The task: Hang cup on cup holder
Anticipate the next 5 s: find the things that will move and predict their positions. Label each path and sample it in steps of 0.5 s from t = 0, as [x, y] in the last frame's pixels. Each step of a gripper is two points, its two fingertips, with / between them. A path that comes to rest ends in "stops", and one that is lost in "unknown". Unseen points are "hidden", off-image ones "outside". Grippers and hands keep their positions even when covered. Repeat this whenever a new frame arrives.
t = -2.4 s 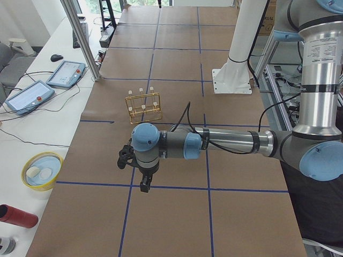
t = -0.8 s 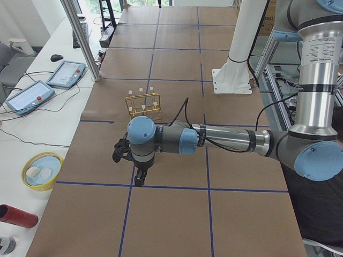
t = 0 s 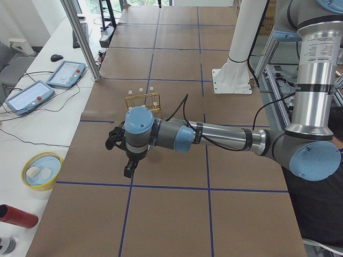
robot's left gripper: [131, 174]/[140, 156] [125, 164]/[134, 146] [124, 147]/[132, 132] [126, 132]/[132, 119] [132, 129]/[137, 115] [141, 130]/[144, 116] [143, 133]/[145, 119] [145, 141]/[147, 127] [149, 145]/[150, 131] [148, 147]/[150, 134] [147, 147]/[148, 134]

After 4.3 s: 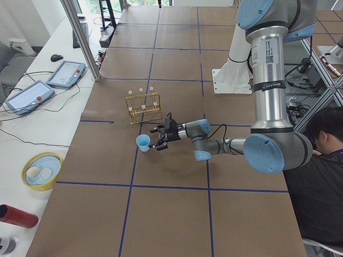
light blue cup: [143, 143] [143, 143] [143, 143] [143, 143] [143, 143] [142, 143] [141, 142] [140, 142] [139, 140] [138, 135] [139, 129]
robot's left gripper: [149, 146]/[150, 133] [147, 147]/[149, 134] [147, 147]/[148, 134] [147, 149]/[148, 136] [145, 151]/[147, 138] [143, 150]/[144, 137] [140, 151]/[141, 138] [139, 151]/[140, 139] [139, 151]/[140, 140] [138, 148]/[139, 138] [136, 139]/[138, 130]

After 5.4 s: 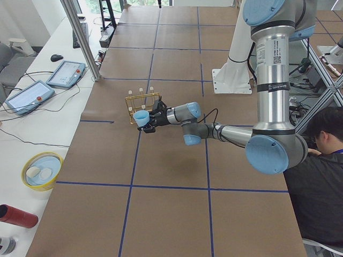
light blue cup: [141, 118] [144, 112] [146, 105] [149, 99] [152, 94] [156, 89] [158, 94] [158, 97] [157, 99] stops
robot's left gripper: [138, 129]/[141, 120] [139, 119]/[143, 113] [141, 113]/[145, 113] [141, 100]/[144, 108] [145, 91]/[147, 103] [149, 83]/[150, 96] [152, 87]/[153, 99] [152, 92]/[152, 103] [152, 94]/[152, 105] stops

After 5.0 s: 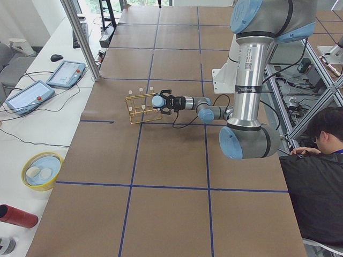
light blue cup: [158, 102] [158, 103] [158, 104] [158, 106] [157, 108] stops
robot's left gripper: [153, 96]/[153, 107] [153, 98]/[153, 108] [154, 97]/[154, 109] [155, 96]/[155, 110] [156, 91]/[155, 106] [156, 94]/[156, 110] [155, 101]/[154, 112] [155, 107]/[158, 107] [153, 105]/[158, 99] [149, 109]/[155, 99] [146, 119]/[153, 108]

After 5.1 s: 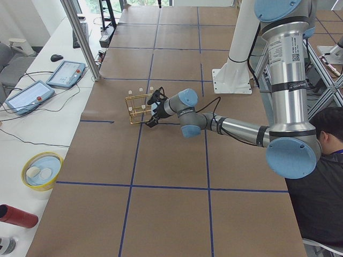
robot's left gripper: [146, 124]/[154, 113] [144, 144]/[152, 133] [138, 157]/[145, 142] [139, 180]/[146, 163] [151, 189]/[154, 170] [148, 184]/[152, 165] [145, 179]/[149, 161] [145, 180]/[149, 161] [146, 183]/[149, 164] [146, 186]/[149, 167] [147, 188]/[149, 169]

